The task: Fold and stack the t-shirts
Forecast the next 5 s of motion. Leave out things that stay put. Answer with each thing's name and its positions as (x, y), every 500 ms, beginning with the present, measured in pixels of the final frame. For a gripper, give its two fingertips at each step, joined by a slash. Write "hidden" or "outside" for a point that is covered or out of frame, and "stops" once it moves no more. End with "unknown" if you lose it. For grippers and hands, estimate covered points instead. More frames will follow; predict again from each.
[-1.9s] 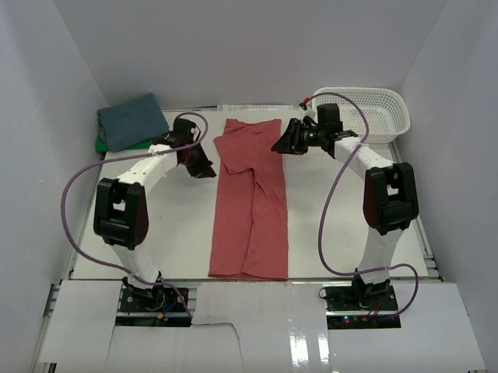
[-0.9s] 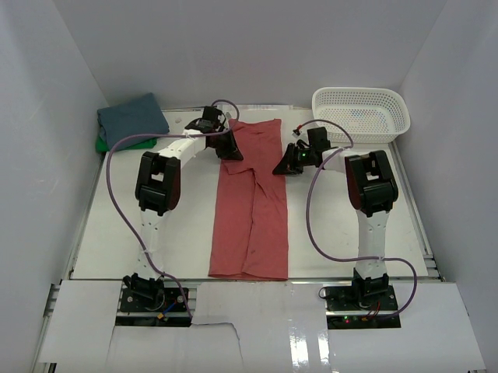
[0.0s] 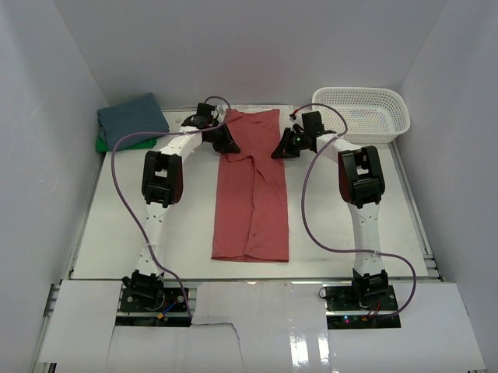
robot's left gripper: (238, 151)/(238, 151) (234, 149)/(236, 148) (213, 120)/(216, 118) (201, 222)/(207, 217) (205, 247)/(213, 241) (216, 250)/(223, 243) (218, 247)/(225, 241) (217, 248)/(225, 242) (220, 250)/(222, 248) (223, 252)/(223, 252) (221, 260)/(221, 260)
robot's right gripper: (273, 156)/(273, 156) (269, 151)/(272, 153) (276, 146)/(283, 149) (290, 237)/(302, 240) (288, 249)/(301, 252) (282, 250)/(291, 253) (283, 252)/(286, 252) (285, 253)/(285, 253) (285, 253)/(285, 253) (287, 255)/(287, 255) (291, 263)/(291, 263)

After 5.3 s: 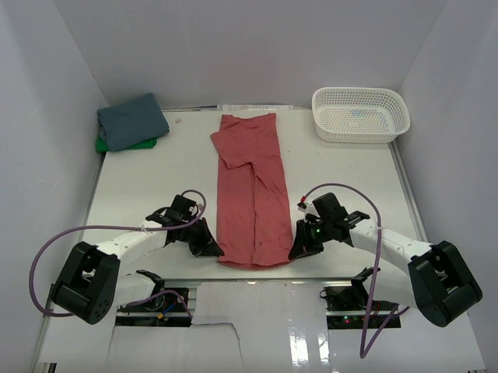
red t-shirt: (252, 193) (252, 188) (250, 177) (249, 169) (248, 165) (247, 163) (246, 162) (246, 161) (245, 160) stops
robot's left gripper: (223, 254)/(223, 254) (227, 243)/(227, 243) (225, 216)/(225, 216) (224, 191)/(224, 191) (221, 171)/(221, 171) (221, 165)/(221, 165) (220, 160)/(220, 160) (220, 157)/(220, 157) stops
robot's right gripper: (289, 257)/(289, 257) (284, 244)/(284, 244) (281, 223)/(281, 223) (277, 197)/(277, 197) (277, 177)/(277, 177) (274, 172)/(274, 172) (272, 164)/(272, 164) (271, 159)/(271, 159) (272, 159)/(272, 159) stops

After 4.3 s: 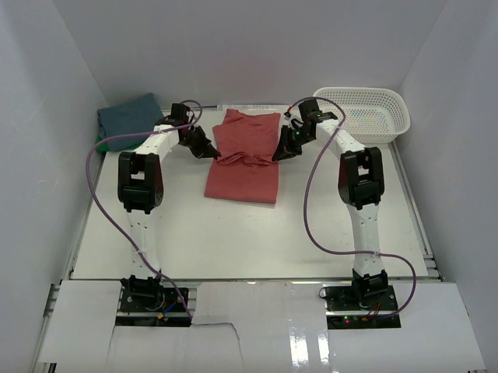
red t-shirt: (244, 158) (245, 156) (244, 155) (244, 155) (244, 155) (244, 155) (244, 155) (244, 155) (244, 156) (245, 161) (245, 175)
robot's left gripper: (220, 155)/(220, 155) (220, 156)/(220, 156) (216, 155)/(216, 155) (211, 156)/(219, 147) (203, 134)/(210, 125) (216, 178)/(216, 178) (237, 169)/(237, 169) (244, 185)/(244, 185) (244, 186)/(244, 186) (244, 193)/(244, 193) (246, 209)/(246, 209)
robot's right gripper: (273, 160)/(273, 160) (274, 159)/(274, 159) (276, 158)/(276, 158) (272, 153)/(279, 156) (271, 144)/(278, 146) (251, 168)/(252, 169) (243, 170)/(243, 170) (241, 169)/(241, 169) (238, 176)/(238, 176) (237, 171)/(237, 171) (235, 165)/(235, 165)

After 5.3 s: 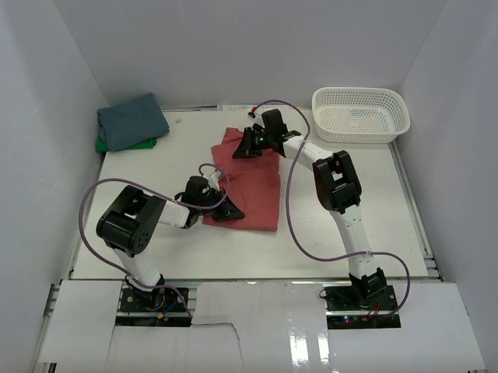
red t-shirt: (245, 181) (245, 181) (245, 181) (245, 181) (245, 184) (247, 189) stops
robot's left gripper: (244, 216)/(244, 216) (244, 216)/(244, 216) (244, 216)/(244, 216) (244, 216)/(244, 216) (243, 217)/(243, 217) (249, 227)/(249, 227) (253, 211)/(262, 206) (210, 234)/(229, 224) (208, 244)/(227, 233) (208, 242)/(225, 230) (209, 242)/(225, 229)
robot's right gripper: (233, 157)/(233, 157) (240, 176)/(240, 176) (234, 189)/(234, 189) (227, 184)/(227, 184) (220, 161)/(220, 161) (245, 160)/(245, 160) (264, 197)/(278, 196) (279, 228)/(295, 232) (277, 236)/(292, 244) (278, 228)/(288, 236) (285, 232)/(287, 234)

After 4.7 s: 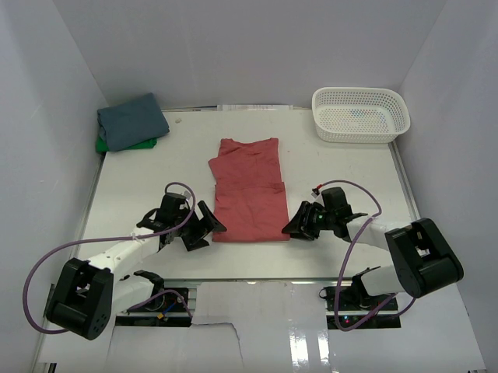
red t-shirt: (249, 192) (249, 192) (249, 192) (250, 193) (251, 198) (247, 206) stops
robot's left gripper: (208, 242)/(224, 229) (209, 242)/(225, 229) (214, 243)/(225, 233) (221, 244)/(221, 243) (220, 248)/(220, 248) (218, 259)/(218, 259) (219, 256)/(219, 256) (218, 257)/(218, 257) (218, 257)/(218, 257) (218, 257)/(218, 257) (217, 248)/(217, 248)
robot's right gripper: (283, 230)/(288, 234) (285, 234)/(285, 234) (285, 234)/(285, 234) (286, 235)/(286, 235) (288, 239)/(288, 239) (289, 246)/(289, 246) (282, 247)/(292, 252) (281, 254)/(290, 260) (285, 253)/(288, 255) (288, 254)/(288, 254) (289, 248)/(289, 248)

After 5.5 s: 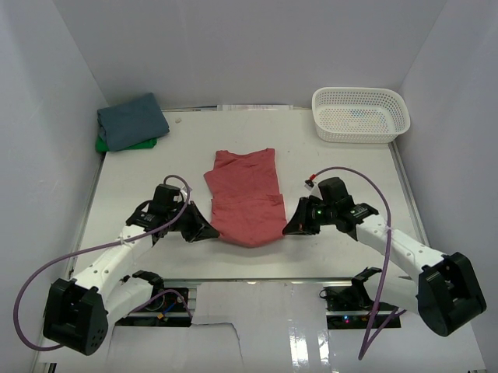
red t-shirt: (246, 198) (244, 188) (242, 177) (238, 170) (241, 155) (244, 151) (247, 148) (247, 143) (246, 147) (251, 180) (258, 216)
robot's left gripper: (218, 234)/(218, 234) (220, 211)/(220, 211) (208, 176)/(208, 176) (208, 153)/(208, 153) (212, 132)/(212, 132) (225, 133)/(225, 133) (230, 129)/(230, 129) (224, 128)/(224, 128) (224, 147)/(224, 147) (234, 179)/(234, 179) (228, 234)/(228, 234)
robot's right gripper: (284, 231)/(284, 231) (275, 210)/(275, 210) (270, 176)/(270, 176) (266, 160)/(266, 160) (270, 150)/(270, 150) (274, 144)/(274, 144) (278, 132)/(278, 132) (278, 124)/(278, 124) (267, 146)/(267, 146) (273, 178)/(273, 178) (286, 224)/(286, 224)

